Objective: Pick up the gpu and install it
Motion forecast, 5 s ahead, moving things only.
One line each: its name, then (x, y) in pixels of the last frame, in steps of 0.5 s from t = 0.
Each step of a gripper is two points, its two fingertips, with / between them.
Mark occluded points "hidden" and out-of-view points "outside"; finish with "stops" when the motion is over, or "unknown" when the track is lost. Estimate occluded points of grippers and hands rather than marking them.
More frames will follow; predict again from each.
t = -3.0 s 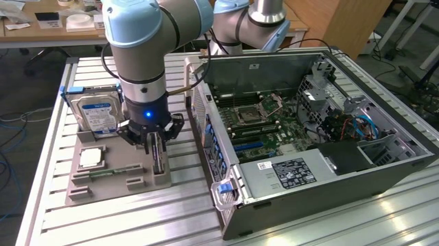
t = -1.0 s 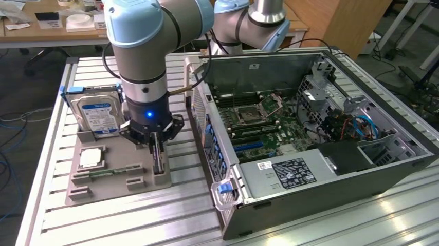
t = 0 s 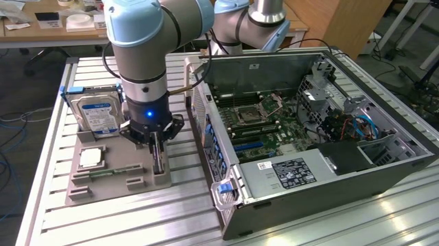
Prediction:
graphics card: (158, 152) (157, 151) (157, 149) (157, 147) (156, 145) (156, 143) (155, 141) (154, 139) (154, 137) stops
gripper: (160, 150)/(152, 151) (160, 147)/(152, 149) (160, 145)/(151, 147) (159, 143)/(151, 144) (159, 141)/(151, 142) (159, 138)/(150, 140) (158, 136)/(150, 138) (158, 134)/(150, 135) (158, 132)/(149, 133) stops

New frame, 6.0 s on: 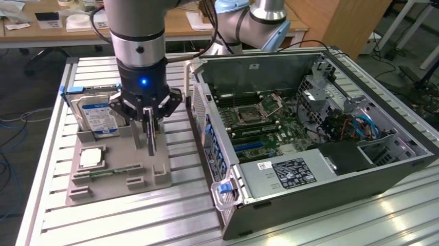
graphics card: (151, 131) (150, 129) (150, 126) (149, 122) (149, 117) (147, 109) (146, 104) (145, 98) (144, 90) (144, 81) (148, 76)
gripper: (155, 128)/(146, 130) (154, 125)/(145, 126) (154, 124)/(145, 125) (153, 119)/(144, 120) (152, 112)/(143, 113) (152, 107)/(142, 107) (151, 101)/(141, 102) (150, 96)/(140, 96) (149, 89)/(138, 90) (148, 82)/(137, 83) (155, 78)/(144, 78)

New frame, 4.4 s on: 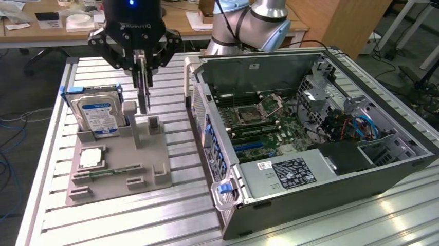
graphics card: (143, 82) (147, 77) (153, 75) (161, 74) (167, 74) (171, 73) (177, 73) (182, 72) (187, 72) (193, 72) (198, 71)
gripper: (148, 83)/(137, 84) (151, 78)/(140, 78) (161, 77)/(151, 78) (166, 77)/(156, 77) (171, 76)/(161, 77) (176, 76)/(166, 77) (181, 76)/(170, 76) (185, 75)/(175, 76) (190, 75)/(179, 75) (194, 75)/(184, 75) (199, 74)/(189, 75)

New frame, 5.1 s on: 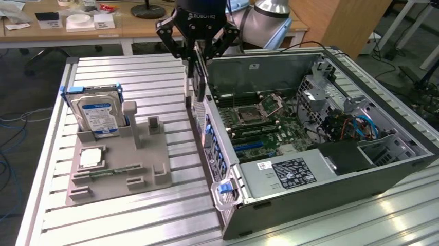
graphics card: (199, 71) (205, 71) (211, 70) (217, 70) (223, 70) (229, 69) (234, 69) (240, 68) (246, 68) (252, 68) (254, 68)
gripper: (200, 74)/(190, 75) (205, 74)/(196, 74) (211, 73)/(201, 74) (216, 73)/(207, 73) (222, 72)/(212, 73) (227, 72)/(218, 72) (233, 71)/(224, 72) (238, 71)/(229, 71) (244, 71)/(235, 71) (249, 70)/(241, 71) (253, 70)/(245, 70)

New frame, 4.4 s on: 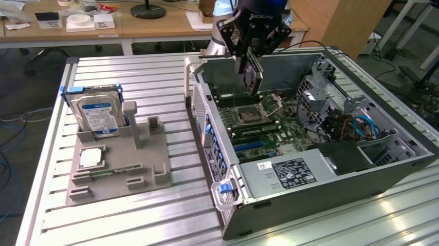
graphics card: (251, 68) (254, 68) (256, 68) (259, 68) (259, 67) (261, 67) (268, 67) (274, 67) (280, 68) (287, 69) (290, 70)
gripper: (248, 70)/(239, 71) (253, 70)/(244, 70) (254, 70)/(246, 70) (254, 70)/(246, 70) (254, 70)/(246, 70) (258, 69)/(249, 70) (263, 69)/(255, 69) (270, 69)/(262, 69) (277, 69)/(269, 70) (282, 70)/(274, 70) (286, 71)/(279, 71)

